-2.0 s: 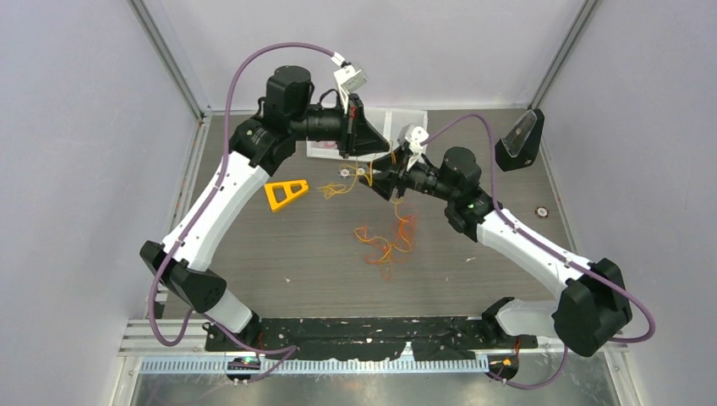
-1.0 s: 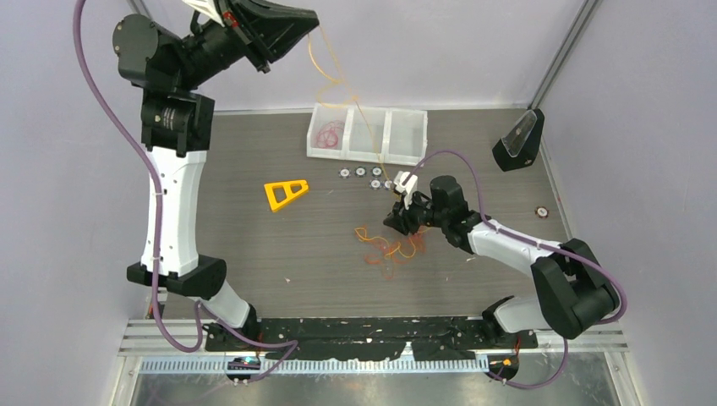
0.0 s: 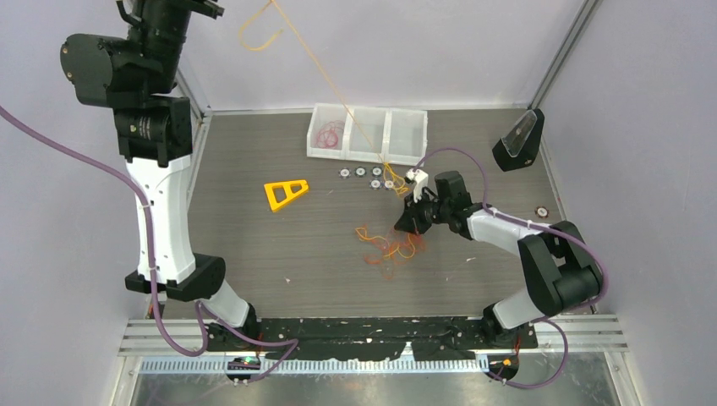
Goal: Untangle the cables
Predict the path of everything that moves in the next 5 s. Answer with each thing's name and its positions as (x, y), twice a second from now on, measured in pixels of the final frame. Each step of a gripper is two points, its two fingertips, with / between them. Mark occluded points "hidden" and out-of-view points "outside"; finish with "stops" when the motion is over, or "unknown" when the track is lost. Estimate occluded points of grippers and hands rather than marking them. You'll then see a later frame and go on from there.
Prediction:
yellow cable: (319, 76) (308, 73) (281, 98) (246, 91) (211, 83) (222, 81) (330, 84) (335, 56) (337, 74) (349, 64) (354, 62)
orange cable: (398, 247) (400, 243) (404, 240) (414, 242) (423, 243) (429, 244) stops
yellow cable: (390, 237) (392, 236) (398, 233) (410, 233) (423, 233) (432, 233) stops
short orange cable: (382, 259) (382, 259) (383, 259) (390, 257) (397, 256) stops
thin pink cable: (395, 247) (398, 246) (402, 243) (413, 243) (423, 243) (430, 243) stops
robot's right gripper: (396, 227)/(397, 226) (404, 219)/(405, 219) (413, 212)/(414, 212) (449, 224)/(449, 223) (457, 230)/(463, 226) (445, 230)/(460, 216) (444, 218)/(462, 206) (444, 212)/(464, 201) stops

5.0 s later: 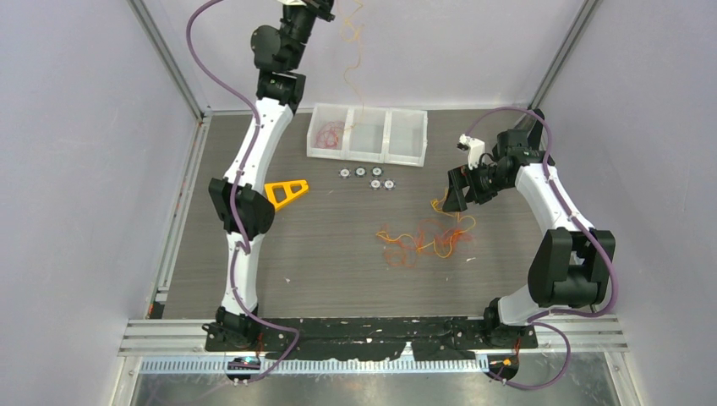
yellow cable: (354, 62) (358, 64) (368, 56) (367, 107) (368, 130) (364, 143) (362, 153) (362, 158) (362, 159) hidden hidden
robot's left gripper: outside outside outside (363, 75)/(364, 76) (371, 86)/(372, 87) (365, 110)/(378, 116) (341, 73)/(367, 88) (310, 153)/(331, 153) (281, 139)/(305, 139) (273, 140)/(296, 138) (269, 136)/(293, 134)
robot's right gripper: (445, 209)/(465, 200) (445, 209)/(465, 200) (445, 208)/(465, 199) (445, 209)/(466, 199) (445, 211)/(465, 202) (445, 211)/(465, 202) (445, 211)/(464, 198) (381, 175)/(393, 161) (346, 181)/(352, 173) (354, 182)/(355, 180) (357, 159)/(357, 158)

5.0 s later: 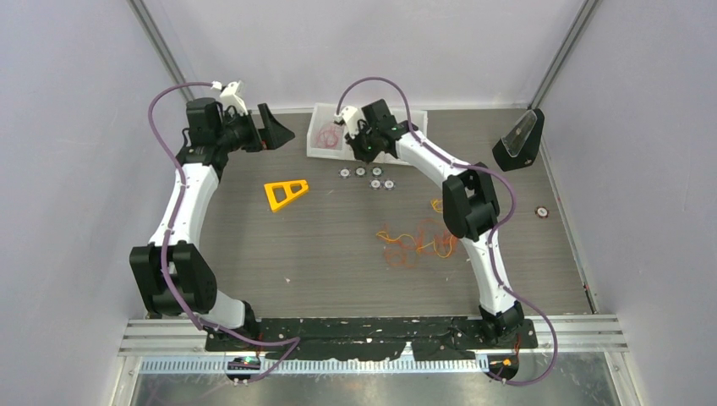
orange cable: (429, 244) (429, 244) (429, 244) (429, 244) (429, 244) (429, 244) (429, 244) (412, 216) (375, 155) (346, 116) (318, 117)
yellow cable: (435, 232) (435, 232) (435, 232) (435, 232) (435, 232) (435, 232) (435, 232) (428, 232) (412, 231) (401, 219) (396, 221)
short orange cable: (401, 255) (401, 255) (401, 255) (401, 255) (401, 255) (401, 255) (402, 255) (401, 252) (396, 246) (388, 231) (394, 228)
thin pink cable: (430, 243) (430, 243) (430, 243) (430, 243) (430, 243) (430, 243) (430, 243) (427, 241) (420, 236) (415, 226) (410, 224)
robot's left gripper: (269, 136)/(293, 134) (269, 137)/(293, 133) (270, 134)/(292, 129) (263, 117)/(289, 118) (316, 149)/(334, 171) (384, 240)/(387, 251) (396, 260)/(402, 272) (393, 216)/(394, 217) (302, 60)/(303, 61) outside outside
robot's right gripper: (357, 158)/(358, 157) (366, 134)/(367, 133) (357, 146)/(363, 138) (375, 141)/(394, 117) (444, 241)/(461, 224) (445, 254)/(459, 238) (444, 251)/(459, 236) (458, 255)/(465, 246) (462, 250)/(465, 246) stops

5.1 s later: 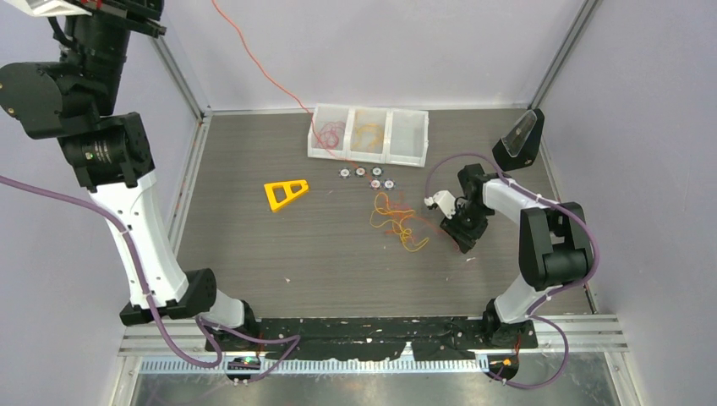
orange cable: (314, 118) (324, 122) (328, 124) (333, 129) (337, 185) (358, 201) (365, 203) (366, 208) (367, 213) (367, 150) (392, 90)
yellow cable: (395, 221) (388, 225) (387, 225) (385, 224) (367, 225) (361, 225) stops
short orange cable: (395, 228) (394, 228) (393, 228) (391, 228) (373, 235) (367, 238) stops
thin pink cable: (409, 224) (404, 229) (404, 229) (404, 229) (385, 230) (378, 230) stops
robot's left gripper: outside outside outside (236, 6)/(237, 7) (314, 170)/(315, 171) (333, 150)/(334, 151) (347, 148)/(347, 149) (348, 151)/(348, 151) (354, 146)/(354, 147) (335, 100)/(341, 112) (314, 92)/(329, 106)
robot's right gripper: (464, 251)/(470, 242) (414, 187)/(425, 158) (347, 190)/(355, 166) (338, 174)/(338, 173) (342, 159)/(342, 158) (345, 164)/(345, 162) (345, 162)/(348, 153) (356, 163)/(361, 151) (349, 168)/(354, 154) (359, 131)/(359, 131) (386, 46)/(387, 45)

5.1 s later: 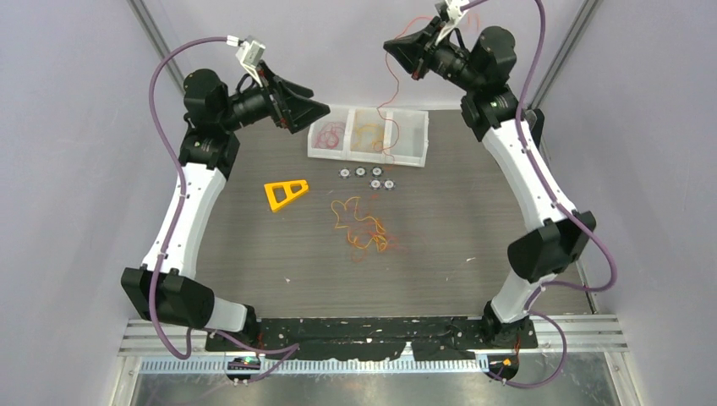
orange cable: (394, 84) (410, 79) (408, 109) (405, 137) (405, 144) (407, 146) (407, 146) (406, 149) (406, 149) (405, 147) (405, 142)
robot's left gripper: (313, 92)/(329, 106) (310, 101)/(327, 110) (308, 97)/(325, 105) (305, 98)/(322, 104) (304, 101)/(320, 107) (302, 102)/(318, 106) stops
robot's right gripper: (387, 44)/(387, 43) (401, 34)/(402, 33) (396, 62)/(397, 61) (391, 114)/(392, 114) (389, 129)/(389, 128) (402, 133)/(403, 133) (403, 116)/(416, 115) (410, 142)/(422, 133) (400, 167)/(409, 155) (407, 156)/(407, 156) (403, 130)/(403, 129)

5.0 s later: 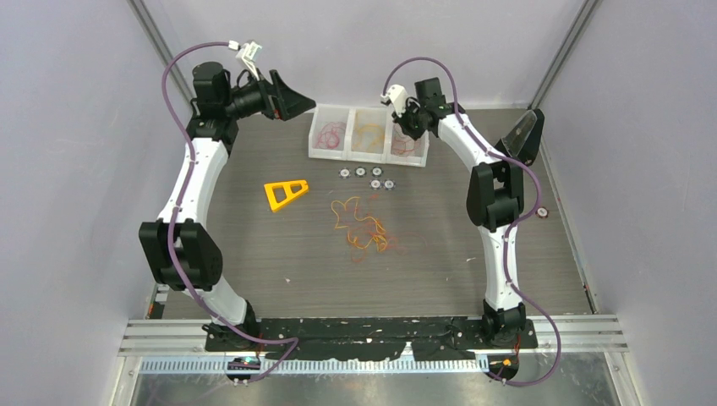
yellow cable: (361, 224) (361, 224) (361, 224) (361, 224) (361, 226) (358, 225) (358, 217) (369, 210) (381, 214) (386, 214) (393, 216)
short orange cable: (366, 242) (366, 242) (366, 242) (366, 242) (366, 242) (366, 242) (365, 238) (366, 229) (378, 232) (384, 234) (384, 234)
thin pink cable: (378, 230) (378, 230) (378, 230) (378, 230) (377, 230) (369, 222) (350, 191) (322, 150) (288, 127) (197, 134) (261, 100)
robot's left gripper: (299, 98)/(315, 102) (297, 98)/(313, 102) (295, 111)/(312, 116) (320, 191)/(336, 197) (345, 201)/(357, 204) (349, 183)/(350, 183) (294, 100)/(295, 101) (263, 48)/(264, 49) outside outside outside
robot's right gripper: (403, 133)/(403, 132) (404, 137)/(405, 137) (400, 130)/(413, 113) (389, 181)/(403, 166) (372, 229)/(383, 218) (391, 232)/(392, 231) (414, 235)/(415, 234) (427, 234)/(427, 233) (454, 233)/(455, 233) (454, 247)/(463, 232) (408, 177)/(421, 154)

